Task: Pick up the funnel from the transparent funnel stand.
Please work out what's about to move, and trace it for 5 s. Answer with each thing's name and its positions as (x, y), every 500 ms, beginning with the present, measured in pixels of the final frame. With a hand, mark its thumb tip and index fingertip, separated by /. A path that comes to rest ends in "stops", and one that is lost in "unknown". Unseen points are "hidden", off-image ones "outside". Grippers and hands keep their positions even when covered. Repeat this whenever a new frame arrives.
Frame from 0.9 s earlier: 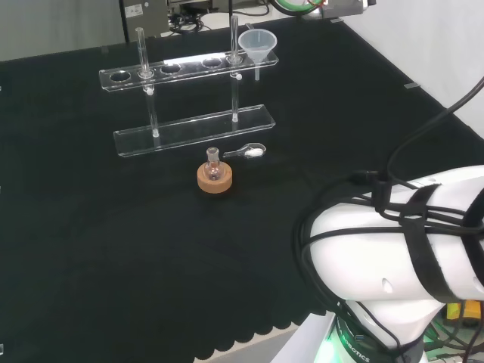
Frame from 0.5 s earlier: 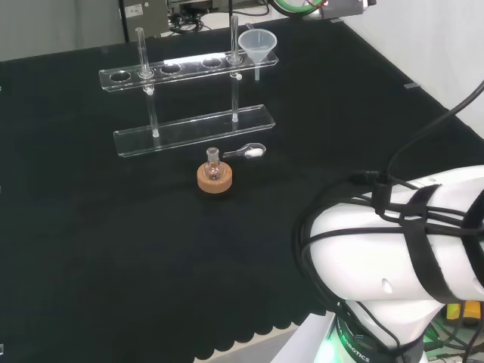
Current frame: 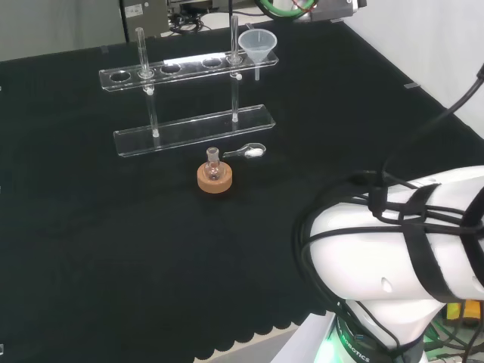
robot hand: outside outside outside outside (261, 11)/(271, 0) (257, 26)/(266, 3) (254, 39)/(263, 10) (250, 49)/(259, 20) (248, 57)/(255, 26) (247, 61)/(253, 29) (249, 64)/(253, 33)

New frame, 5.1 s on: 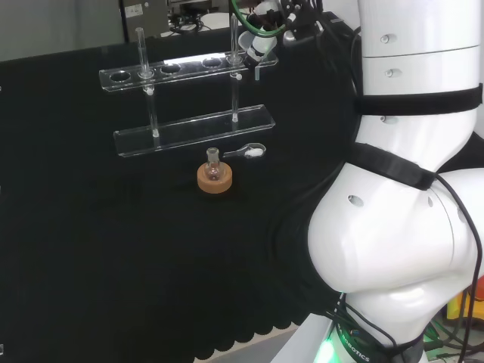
translucent plastic funnel: (257, 48) (257, 48) (257, 48) (257, 48) (257, 48) (258, 45) (259, 38) (259, 30) (261, 19) (263, 8) (264, 1)
robot hand: (249, 64)/(253, 33) (250, 66)/(252, 36) (253, 67)/(252, 39) (255, 67)/(252, 41) (254, 66)/(252, 41) (257, 61)/(254, 39) (258, 55)/(255, 32) (259, 48)/(256, 25) (262, 36)/(259, 15) (265, 23)/(261, 6) (266, 16)/(262, 0)

